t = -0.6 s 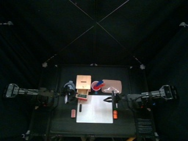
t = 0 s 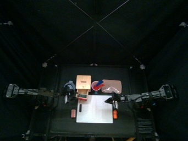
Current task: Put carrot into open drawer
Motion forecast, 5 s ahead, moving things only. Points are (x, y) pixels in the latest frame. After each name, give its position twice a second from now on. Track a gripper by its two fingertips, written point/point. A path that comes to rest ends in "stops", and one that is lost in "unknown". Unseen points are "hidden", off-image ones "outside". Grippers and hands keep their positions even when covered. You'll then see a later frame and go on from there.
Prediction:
orange toy carrot: (115, 113) (115, 113) (115, 113) (114, 112) (110, 110) (106, 108) (94, 96) (89, 94) (87, 93) (84, 93) (83, 92)
robot's right gripper: (105, 103)/(105, 103) (113, 113)/(115, 108) (116, 112)/(120, 110) (114, 113)/(119, 111) (112, 114)/(117, 113) (106, 111)/(109, 108) (92, 95)/(95, 92) (83, 93)/(85, 90) (82, 93)/(84, 90) (82, 94)/(85, 90) (80, 94)/(84, 89)

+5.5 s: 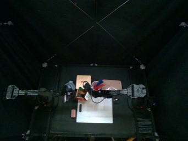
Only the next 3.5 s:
robot's right gripper: (79, 96)/(82, 91) (81, 93)/(81, 93) (82, 93)/(82, 92) (81, 92)/(81, 92) (78, 94)/(78, 94) (80, 92)/(80, 92) (80, 92)/(80, 92) (82, 95)/(82, 94)

